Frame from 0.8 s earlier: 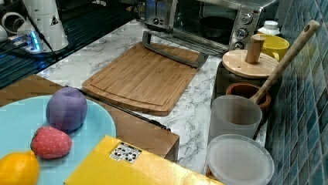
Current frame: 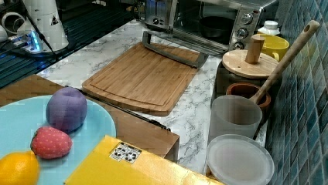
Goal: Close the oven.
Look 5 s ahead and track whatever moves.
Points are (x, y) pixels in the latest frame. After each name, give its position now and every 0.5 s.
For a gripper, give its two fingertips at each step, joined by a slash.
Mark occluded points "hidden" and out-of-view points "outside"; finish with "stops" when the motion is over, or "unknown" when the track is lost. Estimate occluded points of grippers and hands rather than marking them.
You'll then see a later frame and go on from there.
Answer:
black robot gripper: outside outside outside (166, 37)/(169, 35) (166, 48)/(168, 46) (166, 59)/(168, 56) (169, 48)/(172, 46) (170, 48)/(172, 46) (169, 48)/(172, 47) (170, 49)/(173, 48) (172, 48)/(175, 46)

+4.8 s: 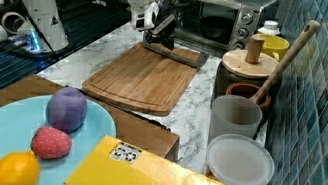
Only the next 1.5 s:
toaster oven door: (181, 47) (183, 43) (185, 39) (186, 35)
black robot gripper: (171, 50)/(174, 49) (173, 44)/(176, 43) (176, 39)/(178, 37) (178, 33)/(180, 32)

